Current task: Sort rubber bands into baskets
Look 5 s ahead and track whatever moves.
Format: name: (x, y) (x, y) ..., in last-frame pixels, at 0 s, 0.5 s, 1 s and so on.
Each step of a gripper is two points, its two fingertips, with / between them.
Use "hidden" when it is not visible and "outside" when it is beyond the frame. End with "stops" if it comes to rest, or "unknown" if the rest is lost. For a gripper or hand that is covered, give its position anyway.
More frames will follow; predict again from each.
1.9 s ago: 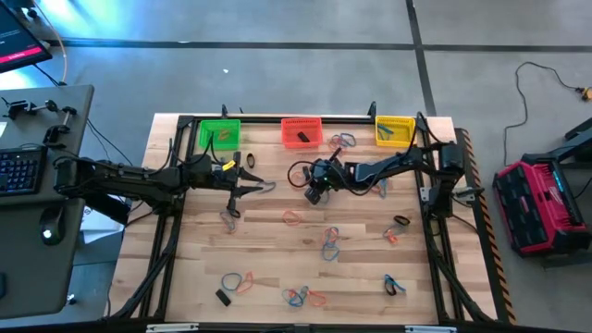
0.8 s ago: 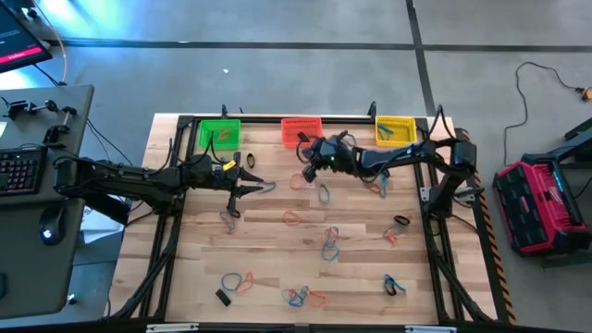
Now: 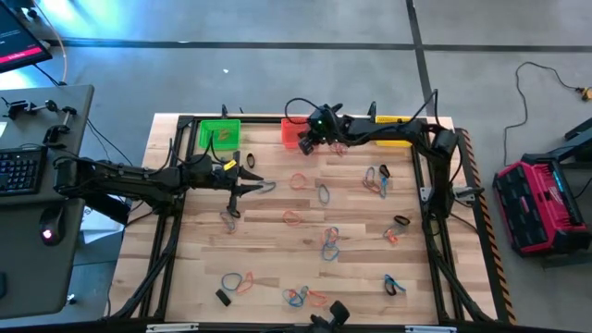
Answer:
robot's left gripper: (264, 180)/(263, 186) (263, 180)/(263, 185) (262, 195)/(262, 195) (253, 206)/(253, 206) (236, 214)/(236, 214) (224, 219)/(224, 224) (223, 223)/(222, 228) stops
robot's right gripper: (307, 135)/(307, 135) (304, 139)/(309, 135) (295, 145)/(296, 145) (290, 157)/(290, 157) (299, 169)/(299, 169) (300, 174)/(300, 174) stops

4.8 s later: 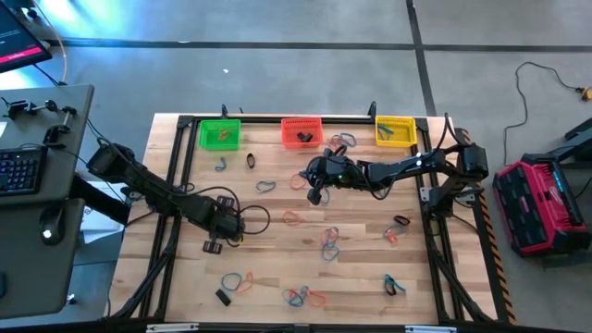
robot's left gripper: (227, 227)/(225, 231) (227, 226)/(225, 230) (223, 229)/(223, 229) (231, 221)/(231, 221) (230, 175)/(230, 175) (216, 140)/(216, 140) (219, 136)/(219, 136) (220, 132)/(221, 134) (240, 139)/(242, 144) (244, 188)/(244, 192) (231, 238)/(230, 240)
robot's right gripper: (300, 174)/(300, 174) (300, 174)/(300, 174) (300, 174)/(300, 174) (300, 175)/(300, 175) (300, 175)/(300, 175) (300, 175)/(300, 175) (300, 175)/(300, 175) (300, 176)/(300, 176) (299, 178)/(299, 178) (299, 185)/(299, 185) (299, 188)/(299, 188)

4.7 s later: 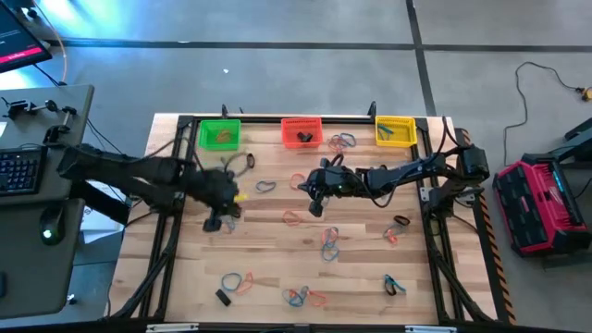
black rubber band: (223, 297) (223, 297) (223, 297) (223, 297) (234, 274) (244, 251) (257, 224) (280, 177) (302, 130) (300, 130) (298, 138)
robot's left gripper: (240, 210)/(239, 213) (224, 252)/(223, 254) (220, 278)/(216, 285) (219, 289)/(214, 299) (225, 287)/(221, 293) (221, 280)/(221, 280) (247, 214)/(247, 214) (267, 154)/(267, 154) (290, 130)/(290, 130) (290, 131)/(290, 131) (294, 127)/(296, 132)

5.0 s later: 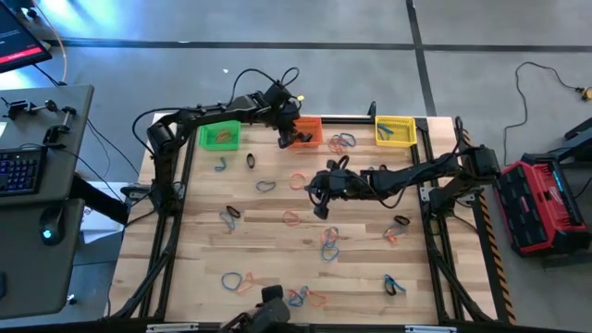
robot's left gripper: (294, 127)/(296, 132) (295, 125)/(296, 128) (279, 138)/(280, 141) (278, 157)/(278, 161) (279, 160)/(279, 163) stops
robot's right gripper: (305, 188)/(305, 188) (309, 173)/(310, 170) (331, 149)/(336, 143) (347, 144)/(353, 141) (347, 142)/(348, 142) (346, 143)/(350, 141) (347, 140)/(348, 140) (348, 132)/(348, 132) (389, 123)/(389, 123) (395, 133)/(395, 133) (390, 132)/(396, 132)

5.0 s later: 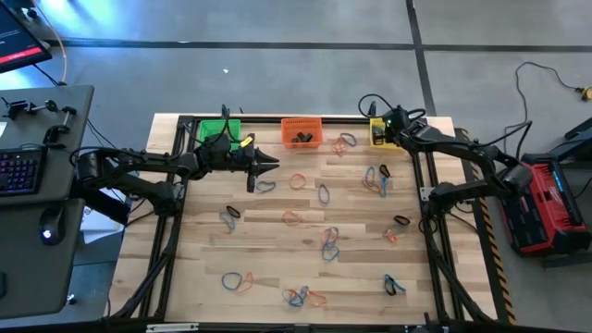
blue rubber band: (383, 188) (383, 188) hidden hidden hidden hidden hidden hidden hidden (379, 136) (379, 136)
robot's right gripper: (390, 132)/(396, 132) (365, 137)/(371, 134) (366, 174)/(373, 170) (377, 194)/(384, 191) (381, 199)/(387, 197) (383, 191)/(384, 190) (378, 168)/(378, 168) (387, 143)/(387, 143) (393, 133)/(393, 133) (390, 141)/(390, 141) (389, 144)/(389, 144)

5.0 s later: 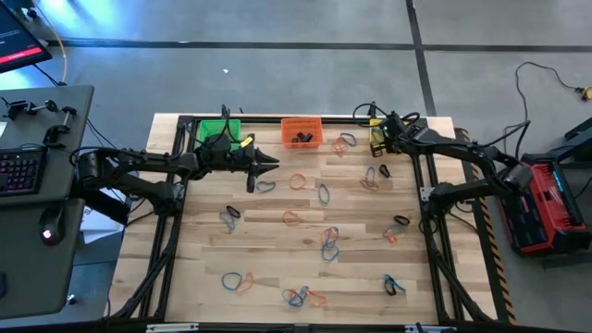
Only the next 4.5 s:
robot's right gripper: (389, 144)/(389, 144) (386, 141)/(386, 141) (385, 142)/(385, 142) (381, 142)/(384, 142) (372, 140)/(372, 140) (353, 146)/(353, 146) (343, 171)/(343, 171) (344, 199)/(345, 198) (375, 227)/(380, 219) (386, 231)/(391, 223)

